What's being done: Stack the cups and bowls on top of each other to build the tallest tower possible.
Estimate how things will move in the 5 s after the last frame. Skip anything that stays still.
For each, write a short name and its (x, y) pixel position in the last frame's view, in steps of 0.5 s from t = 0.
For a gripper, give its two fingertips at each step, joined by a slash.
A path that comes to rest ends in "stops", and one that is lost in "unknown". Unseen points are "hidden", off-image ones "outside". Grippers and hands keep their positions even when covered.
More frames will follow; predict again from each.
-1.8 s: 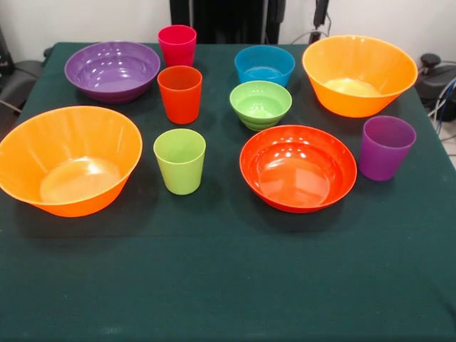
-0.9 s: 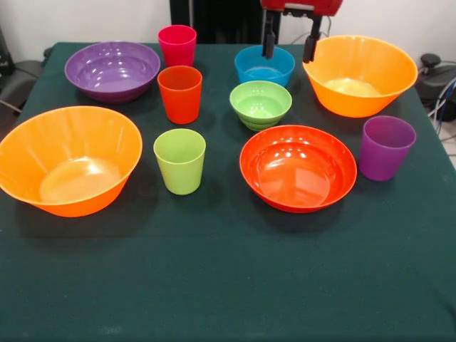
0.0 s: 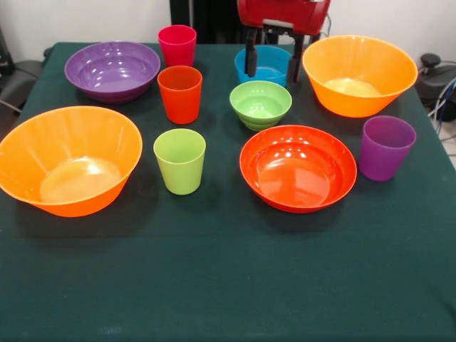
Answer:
gripper: (285, 82)/(255, 76) (266, 78)/(236, 71) (248, 78)/(219, 70) (242, 77)/(214, 69) (240, 76)/(212, 68) (233, 69)/(206, 61) (222, 55)/(195, 46) (207, 63)/(181, 54) (181, 89)/(157, 80) (187, 95)/(164, 85) (197, 93)/(174, 84)

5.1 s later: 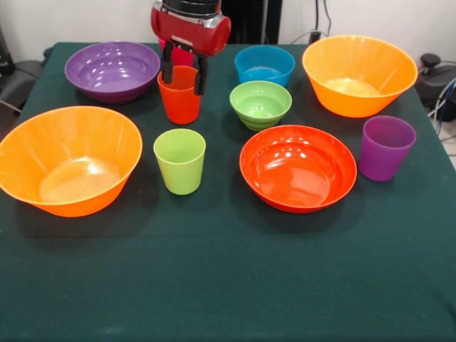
gripper: (196, 93)/(174, 84) (198, 92)/(176, 83) (203, 78)/(180, 70) (210, 61)/(188, 53) (205, 59)/(185, 51) (204, 52)/(185, 44) (211, 43)/(192, 35) (216, 41)/(197, 34) (216, 41)/(198, 33) (213, 37)/(195, 31) (207, 33)/(189, 26)

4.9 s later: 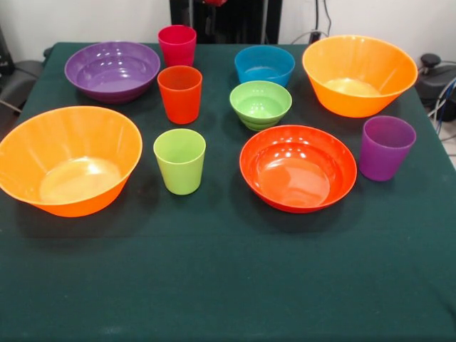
gripper: (208, 34)/(190, 27) (204, 33)/(187, 26) (209, 38)/(192, 32) (212, 40)/(196, 34) (215, 40)/(199, 34) (211, 41)/(194, 35) (205, 37)/(187, 31) (200, 24)/(182, 18) (201, 19)/(182, 13) (209, 24)/(190, 19) (214, 30)/(195, 24)

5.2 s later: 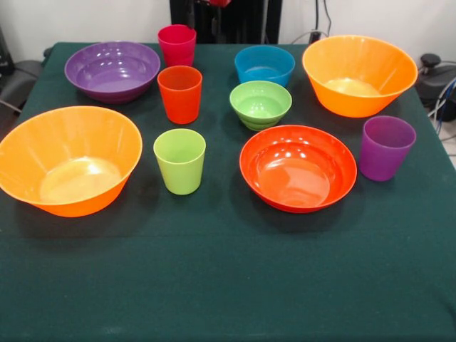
pink cup: (177, 48) (177, 48) (177, 48) (177, 48) (177, 48) (177, 49) (178, 49) (177, 50) (177, 45) (182, 42) (186, 40)
gripper: (214, 34)/(196, 28) (212, 36)/(193, 31) (209, 41)/(190, 35) (207, 46)/(188, 40) (205, 56)/(186, 50) (201, 54)/(195, 53) (197, 54)/(197, 54) (195, 54)/(195, 54) (196, 48)/(196, 48) (203, 43)/(203, 43) (207, 44)/(207, 44)

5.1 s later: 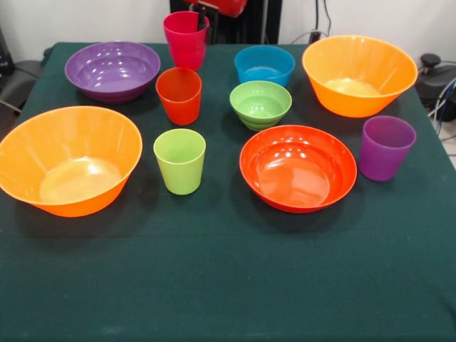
pink cup: (187, 40) (188, 32) (185, 33) (196, 32) (206, 38) (205, 61) (214, 89) (224, 137) (230, 176) (233, 199) (232, 214)
gripper: (207, 44)/(207, 44) (210, 37)/(210, 37) (207, 36)/(207, 36) (217, 35)/(217, 35) (231, 37)/(231, 37) (231, 60)/(231, 60) (238, 87)/(238, 87) (253, 136)/(253, 136) (260, 186)/(260, 186) (261, 204)/(261, 204) (260, 221)/(260, 221)

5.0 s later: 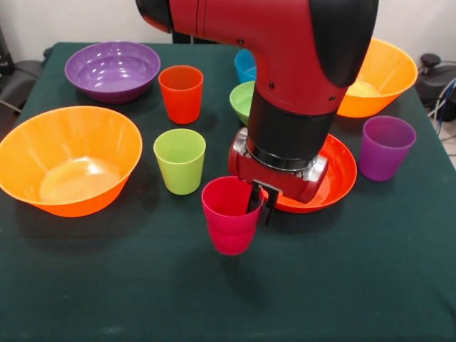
pink cup: (232, 214) (237, 238) (243, 261) (245, 272) (249, 269) (261, 257) (277, 246) (286, 240) (318, 234) (310, 227) (292, 222)
gripper: (260, 219)/(260, 219) (263, 236)/(263, 236) (273, 265)/(273, 265) (276, 279)/(276, 279) (277, 278)/(277, 278) (288, 267)/(288, 267) (307, 254)/(307, 254) (312, 248)/(312, 248) (336, 243)/(336, 243) (362, 235)/(362, 235) (314, 230)/(314, 230)

